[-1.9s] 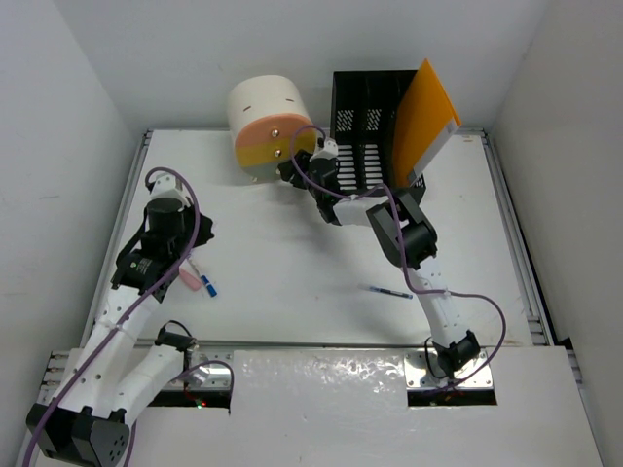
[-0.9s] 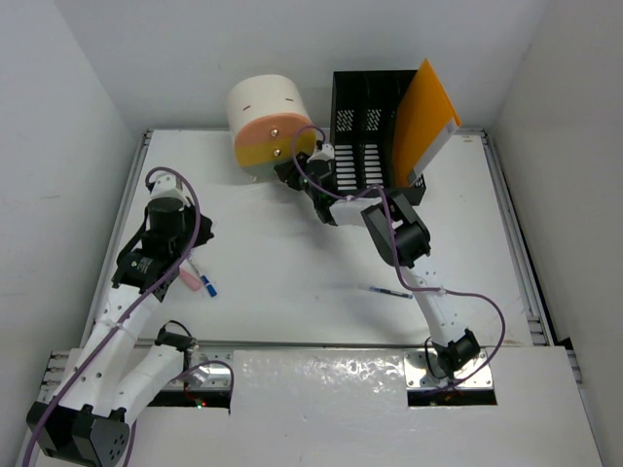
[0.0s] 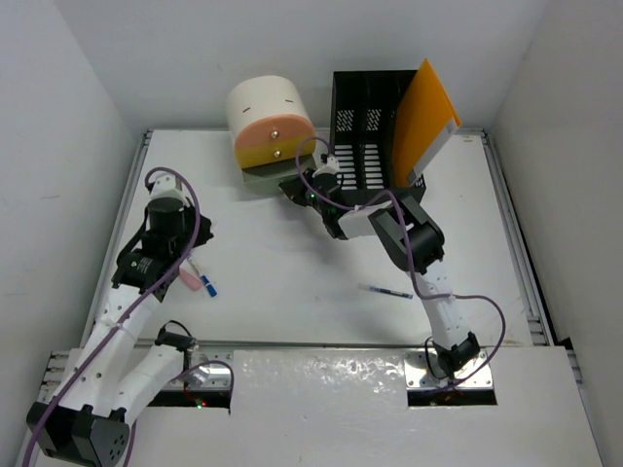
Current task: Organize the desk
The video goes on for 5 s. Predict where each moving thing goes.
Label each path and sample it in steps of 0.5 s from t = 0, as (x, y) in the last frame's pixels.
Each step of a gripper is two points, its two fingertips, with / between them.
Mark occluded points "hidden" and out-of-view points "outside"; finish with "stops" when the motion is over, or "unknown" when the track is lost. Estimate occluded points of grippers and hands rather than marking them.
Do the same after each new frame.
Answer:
green drawer: (278, 176) (279, 189) stops
dark blue pen: (386, 291) (386, 291) (386, 291) (386, 291) (386, 291) (386, 293) (362, 285) (296, 210) (280, 180) (275, 193) (276, 196)
robot's left gripper: (205, 222)/(208, 221) (203, 218)/(206, 217) (199, 219)/(202, 218) (198, 219)/(201, 218) (198, 219)/(201, 218) (197, 219)/(200, 218) (195, 219)/(198, 218) (197, 219)/(200, 218) (189, 222)/(192, 222) stops
robot's right gripper: (282, 186)/(284, 186) (282, 212)/(286, 213) (295, 213)/(312, 212) (345, 263)/(364, 254) (359, 297)/(374, 285) (362, 295)/(374, 285) (366, 286)/(366, 286) (288, 178)/(288, 178) (281, 165)/(282, 165) (284, 167)/(298, 167) (297, 180)/(312, 179)

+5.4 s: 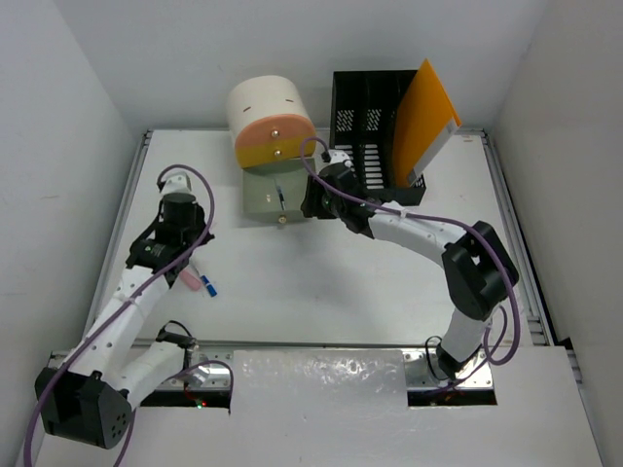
green drawer: (280, 191) (281, 189) (282, 187) (283, 185) (283, 184) (283, 184) (283, 183) (281, 181) stops
dark blue pen: (279, 194) (280, 190) (281, 185) (281, 182) (281, 181) (281, 181) (281, 181) (280, 178) (278, 174) stops
robot's left gripper: (200, 227)/(204, 226) (203, 187)/(207, 186) (205, 165)/(209, 165) (209, 171)/(212, 170) (209, 174)/(212, 174) (211, 183)/(215, 183) (211, 184)/(214, 184) (209, 186)/(212, 185) (208, 189)/(212, 188) (202, 192)/(208, 190) (210, 236)/(222, 234)
robot's right gripper: (303, 206)/(318, 206) (294, 207)/(306, 212) (290, 205)/(303, 211) (285, 187)/(298, 192) (283, 180)/(296, 185) (290, 185)/(304, 187) (296, 210)/(299, 210) (283, 202)/(286, 202) (272, 188)/(275, 188) (277, 185)/(289, 184) (306, 193)/(322, 190)

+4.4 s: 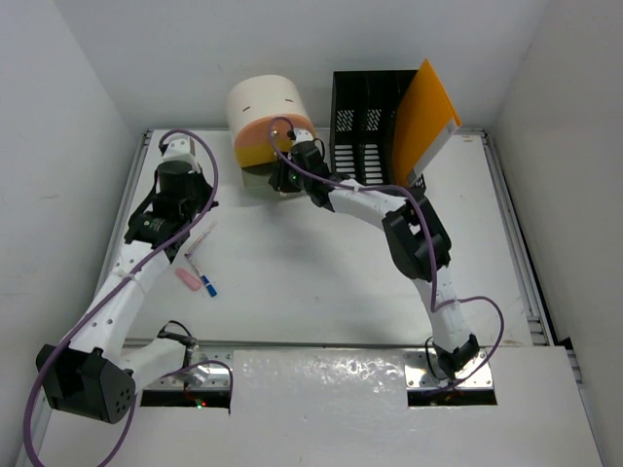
clear red pen: (201, 238) (201, 238) (201, 238) (201, 238) (201, 238) (201, 238) (203, 238) (237, 214) hidden hidden hidden
white marker with blue cap: (201, 276) (201, 276) (201, 276) (201, 276) (201, 276) (201, 276) (210, 285) (216, 291) stops
robot's left gripper: (207, 189)/(210, 188) (205, 225)/(217, 223) (205, 243)/(215, 243) (192, 220)/(202, 222) (192, 220)/(204, 222) (201, 229)/(212, 231) (208, 231)/(211, 232) (212, 199)/(216, 200) (277, 199)/(279, 202) (286, 165)/(287, 168) (290, 166)/(291, 170)
robot's right gripper: (271, 180)/(278, 180) (300, 187)/(315, 184) (325, 218)/(341, 214) (344, 222)/(362, 218) (355, 220)/(374, 217) (355, 221)/(373, 218) (356, 221)/(374, 219) (353, 220)/(371, 217) (354, 216)/(373, 213) (363, 214)/(382, 211) (373, 213)/(393, 210)

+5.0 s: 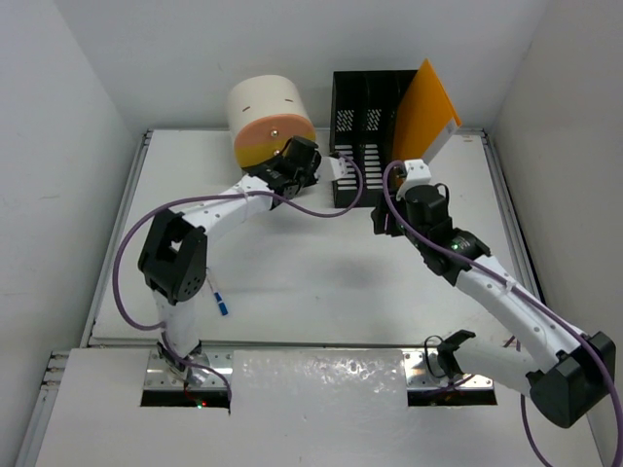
white marker with blue cap: (216, 291) (216, 291) (216, 291) (216, 291) (216, 291) (216, 291) (216, 291) (222, 287) (276, 236) hidden hidden
robot's left gripper: (290, 166)/(291, 170) (285, 161)/(287, 165) (281, 145)/(293, 178) (261, 161)/(288, 177) (211, 274)/(242, 263) (210, 289)/(232, 272) (211, 296)/(231, 282) (224, 292)/(228, 289) (267, 243)/(270, 243) (292, 198)/(294, 201) (276, 166)/(277, 169)
robot's right gripper: (373, 213)/(393, 210) (381, 215)/(402, 212) (384, 215)/(405, 212) (379, 214)/(400, 211) (378, 218)/(398, 215) (379, 222)/(400, 218) (382, 223)/(403, 219) (383, 225)/(404, 221) (382, 225)/(403, 221) (384, 218)/(406, 216) (387, 218)/(408, 216)

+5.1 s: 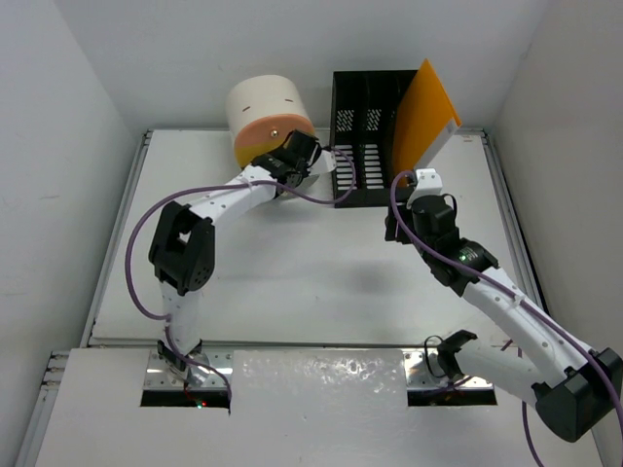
pink eraser: hidden hidden hidden (188, 279) (188, 279) (189, 278) (190, 278) (216, 233) (259, 191) hidden hidden
robot's left gripper: (275, 162)/(276, 165) (275, 145)/(285, 179) (256, 136)/(293, 153) (186, 217)/(214, 203) (174, 283)/(188, 264) (176, 278)/(188, 259) (187, 288)/(195, 277) (198, 254)/(202, 252) (260, 190)/(264, 192) (280, 170)/(282, 174) (283, 166)/(285, 171)

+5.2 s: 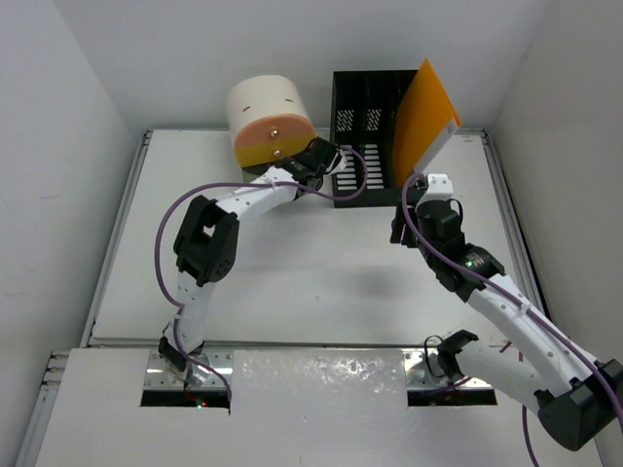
green drawer: (279, 177) (279, 177) (279, 177) (279, 177) (279, 177) (279, 177) (279, 174) (279, 171) (278, 167) (277, 165) (275, 161)
robot's left gripper: (282, 164)/(287, 174) (285, 159)/(289, 164) (265, 138)/(268, 140) (264, 215)/(266, 216) (273, 185)/(276, 185) (279, 186)/(281, 186) (281, 183)/(283, 183) (279, 174)/(282, 173) (275, 165)/(277, 164) (273, 158)/(275, 157) (276, 159)/(278, 158)
robot's right gripper: (394, 222)/(416, 222) (393, 222)/(415, 222) (372, 223)/(392, 221) (372, 213)/(393, 211) (376, 215)/(397, 213) (379, 216)/(401, 214) (383, 217)/(404, 215) (384, 218)/(406, 216) stops

